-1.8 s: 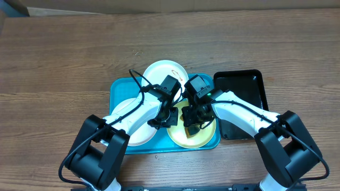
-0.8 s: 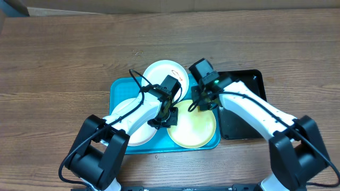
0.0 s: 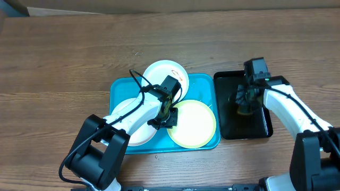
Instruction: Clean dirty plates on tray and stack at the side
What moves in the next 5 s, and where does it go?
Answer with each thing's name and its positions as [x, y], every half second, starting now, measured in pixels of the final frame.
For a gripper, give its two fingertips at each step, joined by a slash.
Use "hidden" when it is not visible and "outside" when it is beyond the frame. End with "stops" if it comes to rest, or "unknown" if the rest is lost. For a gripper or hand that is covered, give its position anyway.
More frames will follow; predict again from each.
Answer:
yellow plate: [191, 124] [190, 123] [190, 121] [206, 110] [222, 99] [238, 88] [242, 85] [245, 83] [249, 80] [184, 58] [123, 65]
robot's left gripper: [165, 125]/[170, 125] [168, 125]/[168, 125] [166, 118]/[166, 118] [161, 99]/[161, 99] [185, 73]/[185, 73] [211, 78]/[212, 78] [226, 78]/[226, 79] [225, 70]/[225, 70] [226, 74]/[226, 74] [168, 58]/[168, 58] [70, 67]/[70, 66]
robot's right gripper: [245, 99]/[249, 100] [249, 78]/[269, 85] [278, 78]/[302, 94] stops

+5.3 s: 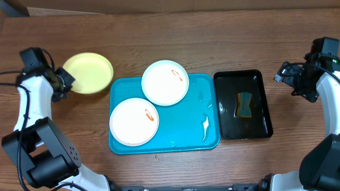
white plate: [165, 83] [165, 83] [165, 83] [165, 83] [165, 83] [167, 83] [177, 89] [187, 98] [190, 102] stops
robot's left gripper: [68, 86]/[68, 85] [67, 93]/[72, 87] [90, 83]/[99, 76] [135, 85]/[146, 83] [139, 86]/[146, 85] [143, 88]/[145, 88] [155, 94]/[155, 94] [166, 103]/[167, 103] [164, 107]/[170, 107] [169, 108]/[172, 108] [165, 106]/[167, 106]
robot's right gripper: [278, 78]/[302, 94] [278, 78]/[302, 94] [278, 78]/[302, 94] [278, 78]/[302, 94] [278, 78]/[302, 94] [278, 78]/[302, 94] [278, 78]/[302, 94] [278, 78]/[302, 94] [278, 78]/[302, 94] [279, 78]/[302, 93] [263, 76]/[280, 90]

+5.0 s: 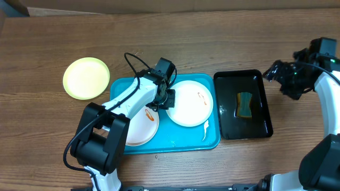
robot's left gripper: [165, 106]/[167, 106] [163, 105]/[165, 105] [161, 104]/[163, 104] [160, 103]/[163, 103] stops
robot's right gripper: [263, 76]/[280, 90] [242, 97]/[261, 104] [237, 105]/[256, 111] [244, 115]/[245, 115] [238, 102]/[256, 108] [241, 108]/[249, 110] [241, 109]/[246, 111] [238, 103]/[253, 108] [243, 100]/[247, 101] [236, 100]/[251, 105] [234, 102]/[247, 107]

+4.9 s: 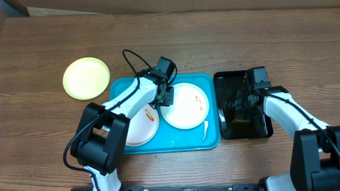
white plate: [185, 106] [185, 106] [185, 106] [184, 105] [183, 105] [183, 105] [183, 103] [183, 98] [183, 98] [184, 99] [185, 101]
green and yellow sponge: [242, 111] [241, 111] [240, 111] [239, 110] [239, 110] [238, 110] [239, 107] [242, 101] [243, 100] [239, 98] [218, 94]
robot's left gripper: [160, 101]/[166, 101] [160, 101]/[166, 101] [159, 101]/[167, 100] [160, 100]/[167, 99] [157, 98]/[164, 98] stops
robot's right gripper: [235, 103]/[247, 107] [234, 105]/[248, 110] [238, 112]/[244, 113] [240, 112]/[241, 112] [239, 111]/[241, 111] [235, 106]/[244, 110] [241, 111]/[241, 111] [243, 99]/[243, 99] [244, 97]/[244, 97] [241, 96]/[241, 96] [211, 90]/[211, 90]

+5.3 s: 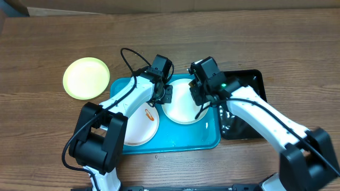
green and yellow sponge: [197, 91] [198, 94] [198, 96] [197, 96] [194, 92] [192, 91] [192, 95] [191, 98] [192, 102] [196, 97] [190, 88]
robot's right gripper: [201, 91]/[201, 91] [200, 93]/[202, 93] [199, 96]/[202, 95] [188, 112]/[189, 112] [189, 92]/[189, 92] [192, 97]/[192, 97] [193, 107]/[193, 107] [189, 98]/[189, 98] [192, 103]/[192, 103] [196, 97]/[196, 97] [189, 88]/[189, 88]

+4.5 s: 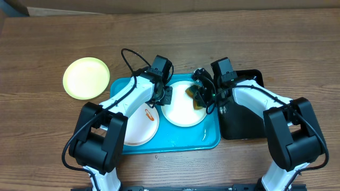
white plate: [184, 104] [185, 104] [185, 104] [185, 104] [186, 104] [187, 105] [185, 101] [186, 83] [210, 76] [225, 72] [234, 74]
green and yellow sponge: [196, 97] [190, 88] [223, 91] [241, 102] [241, 103] [241, 103] [242, 104] [242, 104] [242, 104] hidden hidden
robot's left gripper: [162, 100]/[163, 100] [162, 100]/[163, 100] [162, 100]/[163, 100] [162, 98]/[165, 99] [160, 100]/[167, 101] [160, 101]/[166, 102] [162, 98]/[162, 98] [160, 72]/[161, 72] [195, 68]/[195, 68] [217, 66]/[217, 66] [217, 67]/[217, 67]
robot's right gripper: [196, 97]/[196, 97] [189, 88]/[189, 88] [225, 92]/[225, 92] [240, 100]/[240, 100] [237, 99]/[249, 100] [261, 80]/[285, 90] [269, 81]/[292, 94] stops

